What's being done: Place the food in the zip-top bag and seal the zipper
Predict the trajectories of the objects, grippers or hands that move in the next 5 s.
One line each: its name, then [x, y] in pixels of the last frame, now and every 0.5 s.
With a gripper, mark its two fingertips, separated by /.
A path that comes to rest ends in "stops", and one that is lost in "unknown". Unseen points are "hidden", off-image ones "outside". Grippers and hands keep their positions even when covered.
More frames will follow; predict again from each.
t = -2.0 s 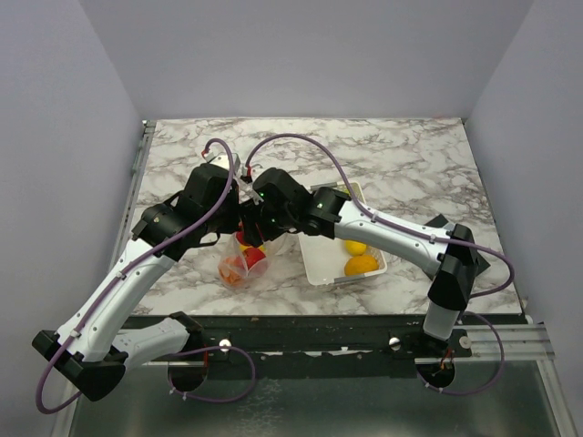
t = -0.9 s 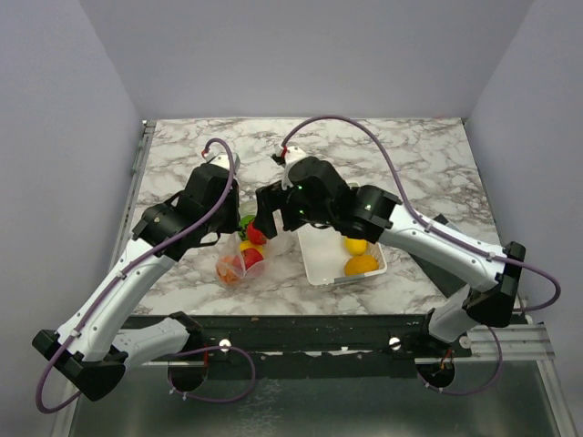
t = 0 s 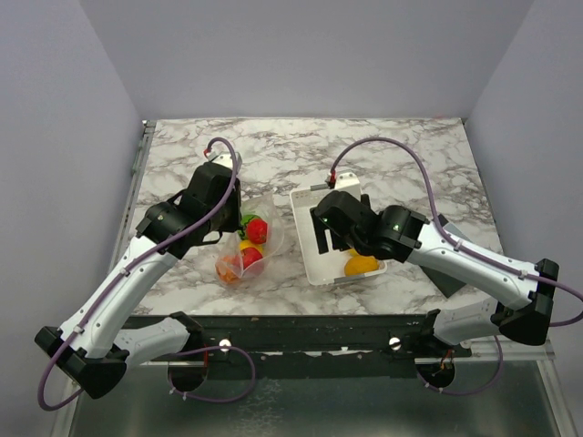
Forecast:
orange mango: [362, 265] [362, 265] [362, 265] [362, 265] [362, 265] [358, 258] [345, 234] [322, 214] [296, 215] [273, 223] [266, 229]
robot's right gripper: [320, 237]/[351, 229] [337, 246]/[369, 240] [340, 256]/[370, 250] [344, 265]/[374, 257] [349, 271]/[375, 264] [345, 262]/[372, 256] [329, 237]/[358, 233] [294, 218]/[319, 210] [264, 222]/[286, 209] [246, 232]/[268, 218] [242, 236]/[264, 222]

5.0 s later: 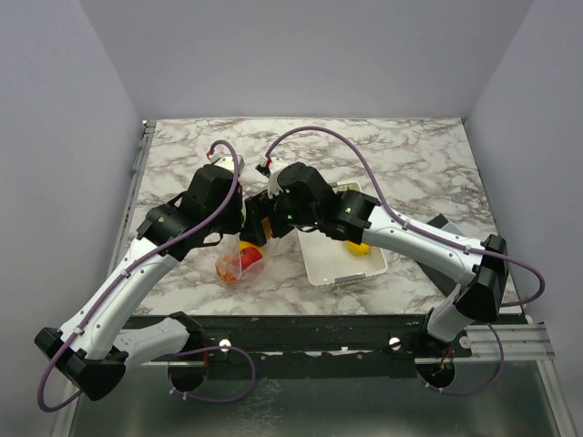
clear zip-top bag: [247, 242] [249, 243] [251, 243] [251, 243] [252, 243] [253, 240] [272, 235] [276, 248] [270, 231] [268, 230] [260, 233]
red strawberry: hidden [261, 230] [261, 231] [261, 231] [262, 231] [262, 229] [279, 219] [283, 228] [281, 217] [278, 219] [268, 224]
orange mango: [266, 228] [261, 242] [264, 245] [265, 246] [265, 245] [263, 243] [263, 240] [266, 245] [261, 234] [260, 235] [248, 238]
red apple: [251, 259] [251, 260] [252, 260] [252, 259] [253, 259] [254, 259] [282, 254] [285, 252] [283, 246] [281, 248] [269, 251]
small orange fruit: [229, 269] [229, 269] [229, 269] [229, 269] [229, 270] [233, 271] [286, 270] [283, 275] [276, 264] [275, 265] [255, 269]
yellow lemon: [251, 248] [251, 248] [251, 248] [251, 248] [251, 248] [252, 248] [287, 239] hidden [288, 234] [286, 238] [272, 242]
green striped toy watermelon: hidden hidden hidden [251, 226] [251, 226] [253, 225] [278, 214] [278, 226] [276, 211] [274, 212] [260, 219]
robot's left gripper: [243, 218]/[243, 218] [243, 218]/[243, 218] [243, 218]/[243, 218] [243, 218]/[243, 218] [244, 218]/[244, 218] [244, 218]/[244, 218] [240, 219]/[240, 219] [238, 233]/[238, 233] [235, 216]/[235, 216] [235, 230]/[235, 230] [234, 213]/[234, 213]
robot's right gripper: [242, 236]/[264, 222] [242, 237]/[268, 221] [246, 230]/[273, 214] [273, 215]/[301, 208] [277, 235]/[296, 233] [280, 236]/[280, 236] [281, 214]/[281, 214] [298, 242]/[298, 242] [294, 216]/[294, 216] [295, 223]/[295, 223] [290, 214]/[291, 213]

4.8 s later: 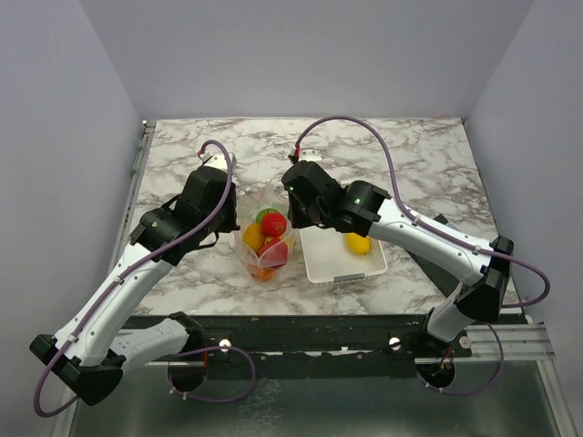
clear zip-top bag: [265, 232] [251, 234] [250, 234] [248, 233] stops
red strawberry: [273, 224] [257, 225] [255, 225] stops
orange mango: [254, 237] [234, 242] stops
long yellow fruit: [358, 238] [358, 238] [358, 238] [358, 238] [358, 238] [358, 238] [358, 238] [356, 238] [348, 228] [323, 208] [279, 209]
red apple: [274, 251] [260, 251] stops
small orange fruit: [263, 269] [239, 269] stops
yellow lemon: [281, 242] [253, 243] stops
green striped toy watermelon: [268, 218] [245, 221] stops
robot's right gripper: [291, 215]/[291, 215] [284, 215]/[296, 212] [309, 201]/[325, 199] [331, 213]/[355, 211] [337, 229]/[363, 225] [342, 233]/[370, 228] [342, 235]/[368, 230] [348, 235]/[364, 232] [341, 224]/[360, 222] [313, 201]/[331, 200] [270, 210]/[285, 207]

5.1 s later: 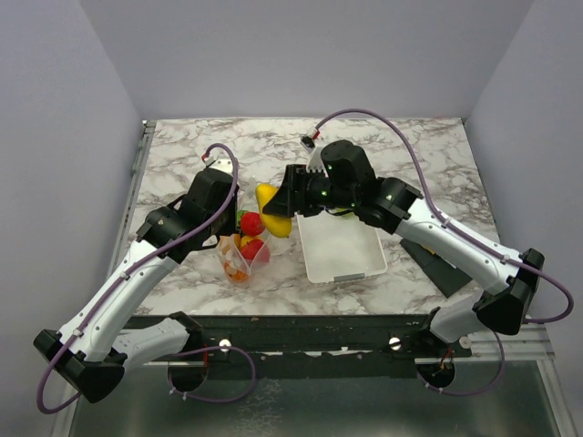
long yellow fruit: [272, 210] [254, 213] [254, 226] [251, 227] [243, 229] stops
robot's right gripper: [266, 210]/[281, 208] [246, 212]/[261, 212] [251, 228]/[266, 229] [244, 223]/[261, 225] [237, 222]/[263, 224] [249, 213]/[276, 213] [295, 194]/[323, 193] [330, 191]/[358, 191] [340, 196]/[366, 194] [340, 188]/[362, 187] [340, 192]/[359, 190]

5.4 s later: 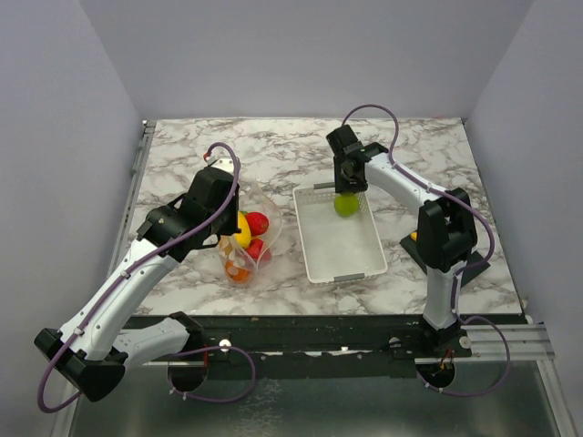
green pear: [346, 203] [347, 205] [337, 191] [313, 188] [274, 204] [254, 216] [262, 225] stops
robot's right gripper: [344, 192]/[355, 191] [348, 194]/[356, 193] [347, 175]/[356, 175] [320, 176]/[327, 174] [278, 191]/[285, 187] [256, 204]/[264, 199] [256, 207]/[268, 201] [254, 204]/[277, 194] [274, 209]/[295, 203] [278, 221]/[293, 218] [283, 225]/[283, 225]

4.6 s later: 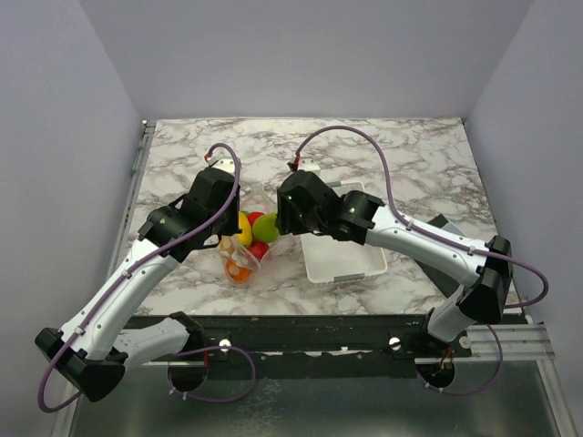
clear zip-top bag: [251, 235] [251, 234] [264, 234] [268, 232] [267, 231] [269, 231] [257, 230] [256, 231] [256, 233] [259, 242] [268, 256]
red strawberry: [256, 223] [256, 223] hidden hidden [274, 218] [273, 219] [269, 221] [273, 223] [276, 227] [279, 236] [287, 252]
orange mango: [230, 243] [230, 243] hidden hidden hidden hidden [238, 249] [234, 245] [232, 243] [234, 245] [241, 254]
long yellow fruit: [241, 229] [241, 229] [252, 237] [255, 240] [252, 237] [252, 234] [244, 231] [250, 225] [256, 223] [262, 230] [270, 242]
green pear: [267, 228] [265, 228] [265, 225] [263, 223] [263, 226] [264, 232] [261, 232] [261, 236] [261, 240] [266, 251] [268, 265]
white plastic basket: [340, 232] [340, 232] [349, 232] [354, 231] stops
red apple: [260, 251] [259, 250] [276, 249] [282, 247] [283, 245] [284, 245] [267, 252] [260, 254] [256, 257] [258, 261] [257, 272]
small orange fruit: [238, 269] [238, 269] [271, 268] [282, 267] [278, 266] [277, 266] [251, 267] [239, 257] [232, 250] [234, 252] [242, 257]
green striped toy watermelon: [243, 221] [243, 221] hidden hidden hidden [266, 217] [258, 218] [267, 217] [273, 217] [276, 223] [289, 239]
robot's left gripper: [238, 219]/[238, 219] [237, 219]/[237, 219] [234, 225]/[234, 225] [236, 232]/[236, 232] [233, 215]/[233, 215] [242, 227]/[242, 227] [245, 207]/[245, 207] [252, 203]/[252, 203] [260, 206]/[260, 206] [265, 218]/[265, 218] [275, 233]/[275, 233]
robot's right gripper: [277, 223]/[291, 221] [283, 223]/[283, 223] [275, 196]/[275, 196] [286, 225]/[286, 225] [280, 202]/[280, 202] [278, 218]/[278, 218] [284, 219]/[284, 219] [280, 238]/[280, 238] [274, 236]/[287, 239] [289, 222]/[309, 213] [310, 252]/[323, 225]

